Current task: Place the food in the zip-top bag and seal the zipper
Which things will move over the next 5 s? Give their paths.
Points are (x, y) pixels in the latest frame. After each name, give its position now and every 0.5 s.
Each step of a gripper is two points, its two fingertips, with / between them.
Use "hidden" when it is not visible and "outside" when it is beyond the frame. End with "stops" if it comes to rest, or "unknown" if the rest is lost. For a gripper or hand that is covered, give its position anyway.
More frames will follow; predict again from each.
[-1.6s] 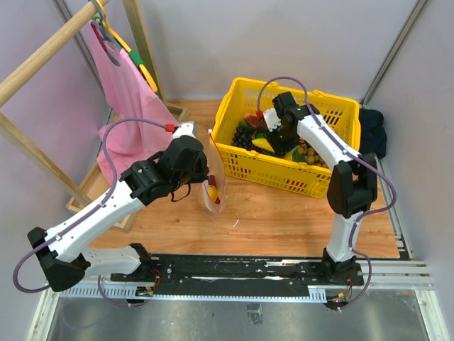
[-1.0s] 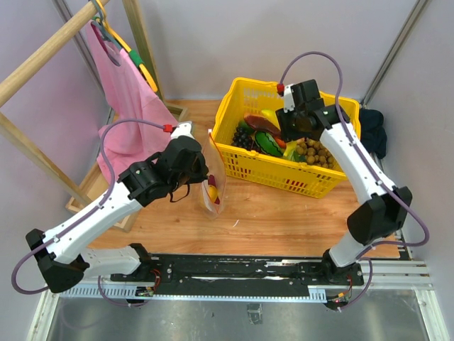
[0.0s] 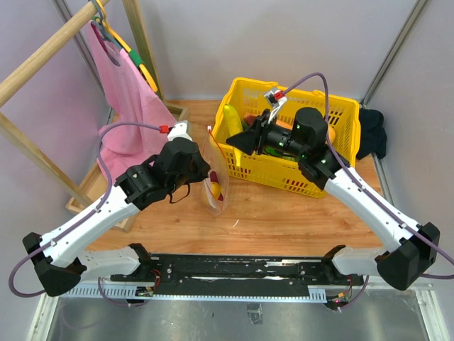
yellow banana: (234, 131) (225, 140) (215, 148) (214, 161) (220, 176) (222, 182) (222, 184) (221, 185) (214, 185) stops
robot's left gripper: (208, 166)/(208, 166) (208, 166)/(208, 166) (206, 166)/(207, 166) (206, 167)/(207, 167) (206, 168)/(206, 168) (204, 171)/(204, 171) (204, 173)/(204, 173) (207, 176)/(208, 176) (203, 176)/(203, 176) (200, 175)/(200, 175) (199, 174)/(200, 174)
robot's right gripper: (227, 140)/(232, 136) (208, 152)/(211, 148) (205, 159)/(209, 154) (204, 161)/(212, 151) (210, 160)/(220, 148) (223, 170)/(235, 161) (225, 174)/(226, 174) (219, 162)/(219, 162) (226, 160)/(227, 159) (230, 160)/(234, 157) (238, 154)/(256, 140)

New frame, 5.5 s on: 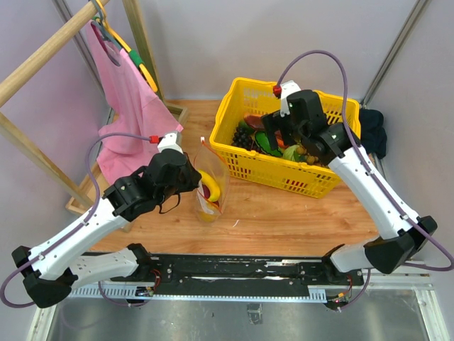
yellow banana: (210, 185) (210, 185) (210, 185) (211, 187) (211, 188) (211, 188) (211, 188) (212, 188) (213, 188) (213, 189) (211, 194)
orange peach: hidden hidden (324, 134) (324, 135) (323, 135) (323, 135) hidden (289, 120) (245, 136) (216, 156) (210, 164)
robot's right gripper: (272, 137)/(299, 125) (298, 132)/(326, 126) (314, 132)/(341, 129) (312, 135)/(336, 134) (316, 132)/(333, 132) (318, 129)/(334, 129) (313, 119)/(331, 118) (287, 116)/(303, 112) (240, 140)/(251, 129) (212, 163)/(219, 150) (207, 170)/(215, 157)

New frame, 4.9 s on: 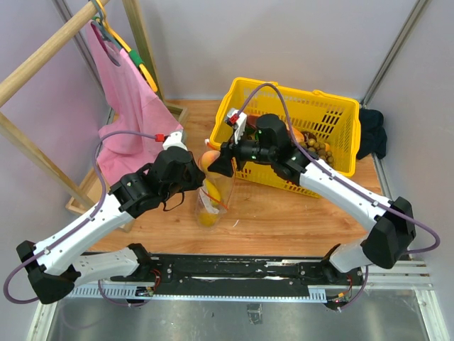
yellow banana: (212, 191) (211, 197) (213, 198) (217, 194) (224, 185) (223, 185) (216, 190) (214, 192) stops
orange peach: (212, 162) (209, 172) (209, 184) (212, 187) (217, 184) (217, 186) (212, 189) (209, 191) stops
robot's right gripper: (209, 167)/(217, 155) (205, 176)/(213, 163) (205, 177)/(217, 157) (226, 173)/(243, 159) (229, 166)/(230, 166) (234, 159)/(235, 159) (237, 159)/(245, 152) (278, 135)/(295, 127) (300, 143)/(316, 139) (299, 159)/(311, 156) (297, 162)/(308, 159)

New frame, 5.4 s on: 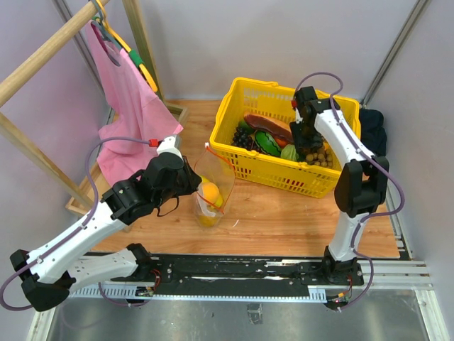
brown longan bunch: (316, 153) (315, 153) (315, 153) (313, 154) (312, 154) (312, 153) (310, 142) (296, 131) (265, 133) (230, 156) (217, 177)
robot's right gripper: (301, 154)/(311, 153) (302, 143)/(319, 137) (293, 158)/(302, 140) (294, 172)/(297, 154) (300, 161)/(302, 152) (300, 149)/(301, 148) (300, 130)/(300, 129) (299, 111)/(299, 111) (267, 116)/(267, 115) (231, 144)/(231, 143) (217, 166)/(217, 165)

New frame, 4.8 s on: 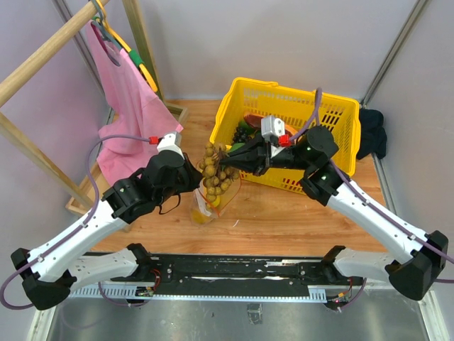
clear zip-top bag: (214, 189) (214, 190) (213, 190) (212, 193) (212, 193) (210, 195) (207, 197) (206, 199) (205, 199) (204, 200) (207, 197)
orange peach: hidden hidden hidden (199, 200) (198, 202) (195, 202) (194, 201) (194, 201) (191, 203) stops
brown longan bunch: (217, 173) (218, 182) (218, 180) (220, 174) (221, 170) (220, 178) (218, 181) (218, 187) stops
robot's right gripper: (220, 159)/(220, 158) (216, 168)/(216, 168) (214, 165)/(214, 164) (219, 156)/(219, 155) (222, 151)/(222, 150) (217, 163)/(217, 163) (211, 171)/(213, 164) (209, 168)/(211, 164) (220, 168)/(227, 157) (231, 179)/(240, 172) (232, 182)/(233, 181)

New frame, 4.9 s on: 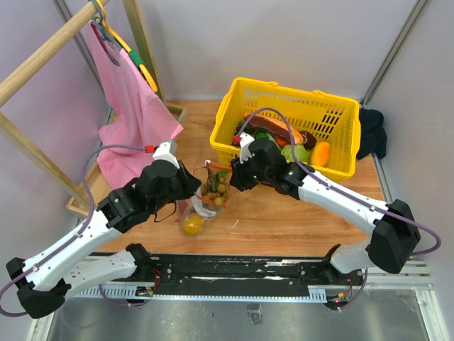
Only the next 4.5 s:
clear zip-top bag: (204, 200) (217, 190) (222, 188) (221, 189) (215, 194) (215, 193) (215, 191) (217, 190) (216, 189) (214, 195)
orange peach: (189, 205) hidden hidden (214, 183) (209, 188) hidden hidden hidden hidden hidden
robot's left gripper: (200, 181)/(200, 181) (200, 182)/(200, 182) (201, 184)/(202, 184) (205, 185)/(205, 184) (204, 184)/(205, 184) (205, 184)/(205, 184) (204, 187)/(204, 187) (206, 190)/(206, 190) (204, 190)/(204, 190) (202, 188)/(202, 188)
robot's right gripper: (230, 182)/(236, 179) (232, 167)/(232, 166) (236, 167)/(236, 167) (235, 169)/(236, 168) (230, 180)/(238, 167) (217, 181)/(221, 176) (218, 163)/(220, 161) (219, 153)/(222, 151) (214, 161)/(216, 159) (208, 177)/(210, 175)

